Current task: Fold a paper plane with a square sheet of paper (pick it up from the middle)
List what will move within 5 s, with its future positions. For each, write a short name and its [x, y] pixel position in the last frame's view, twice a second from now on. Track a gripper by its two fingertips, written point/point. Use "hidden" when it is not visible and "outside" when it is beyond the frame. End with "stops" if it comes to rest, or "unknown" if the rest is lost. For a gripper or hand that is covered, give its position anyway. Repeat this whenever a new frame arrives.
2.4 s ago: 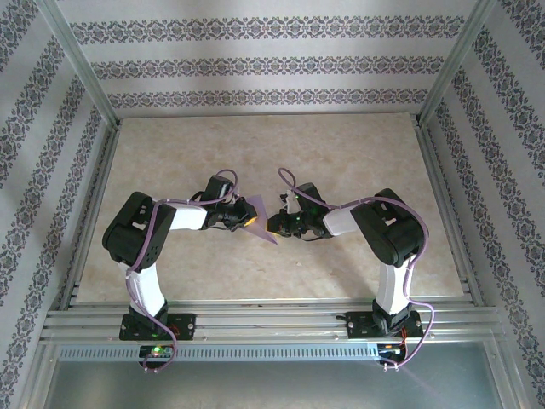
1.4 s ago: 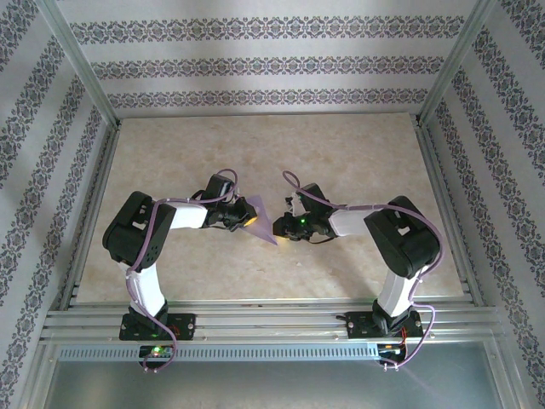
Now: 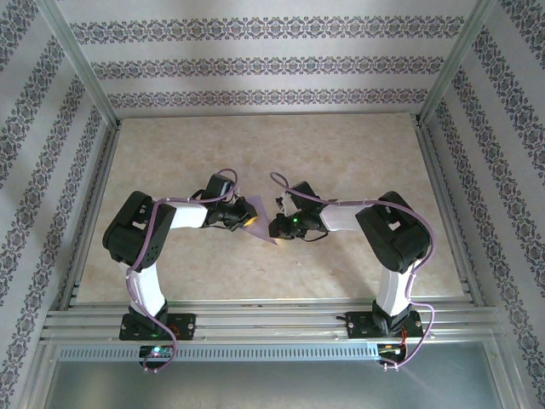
robot's left gripper: [255, 218]/[257, 217] [255, 211]/[258, 209] [260, 221]/[262, 219] [261, 224]/[263, 223] stops

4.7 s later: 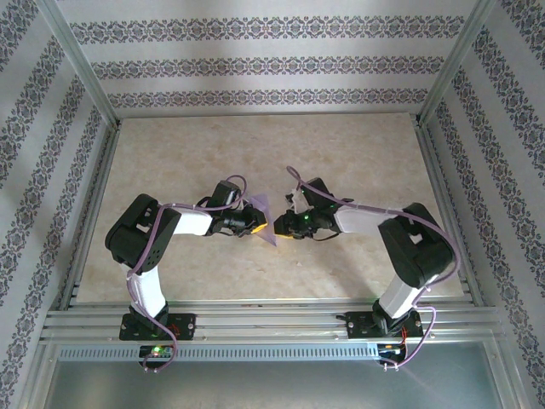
robot's left gripper: [264, 226]/[267, 223] [264, 226]/[267, 224] [264, 224]/[267, 222] [266, 218]/[269, 216] [265, 222]/[267, 221] [263, 225]/[265, 224] [263, 225]/[265, 223] [263, 225]/[265, 223] [263, 223]/[265, 222] [257, 213]/[259, 212] [251, 206]/[254, 205]
robot's right gripper: [274, 233]/[278, 234] [269, 237]/[270, 237] [270, 239]/[271, 239] [270, 240]/[271, 240] [271, 239]/[271, 240] [270, 239]/[271, 240] [272, 243]/[272, 244] [266, 233]/[267, 234] [269, 237]/[269, 238] stops

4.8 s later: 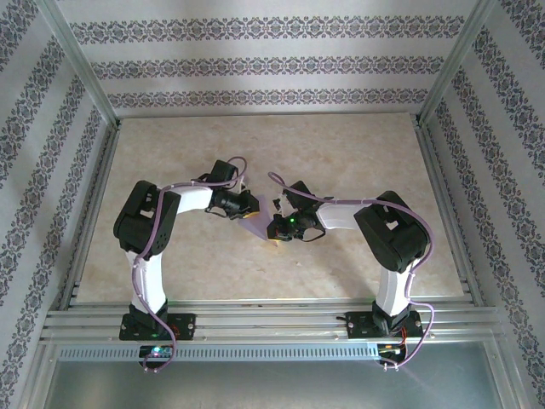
robot's left gripper: [256, 212]/[259, 211] [233, 191]/[236, 190] [252, 203]/[254, 202] [255, 211]/[257, 210] [241, 202]/[243, 201] [228, 191]/[231, 190] [256, 214]/[257, 213] stops
robot's right gripper: [270, 238]/[270, 238] [272, 238]/[272, 238] [272, 238]/[272, 238] [272, 238]/[272, 238] [272, 238]/[272, 238] [272, 238]/[272, 238] [272, 238]/[272, 238] [269, 227]/[269, 227] [266, 229]/[266, 229] [273, 237]/[273, 237] [287, 247]/[287, 247]

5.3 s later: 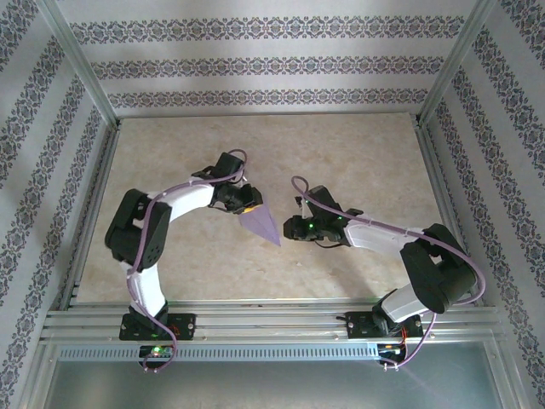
purple folded paper: [259, 216] [259, 216] [257, 216] [257, 216] [255, 204] [255, 187] [255, 180] [255, 180] [252, 180] [236, 177] [221, 186]
robot's left gripper: [254, 208]/[261, 205] [246, 217]/[256, 209] [244, 221]/[251, 216] [245, 221]/[250, 217] [240, 200]/[247, 193] [252, 188]/[255, 181] [259, 187]/[261, 183] [259, 185]/[260, 183] [259, 184]/[260, 183] [250, 186]/[250, 186] [220, 192]/[221, 192]
robot's right gripper: [285, 231]/[291, 232] [272, 216]/[278, 217] [262, 213]/[265, 213] [262, 213]/[262, 213] [263, 196]/[263, 197] [263, 179]/[263, 179] [262, 173]/[262, 173] [262, 175]/[262, 176] [263, 175]/[263, 176] [288, 174]/[293, 179] [319, 185]/[330, 190]

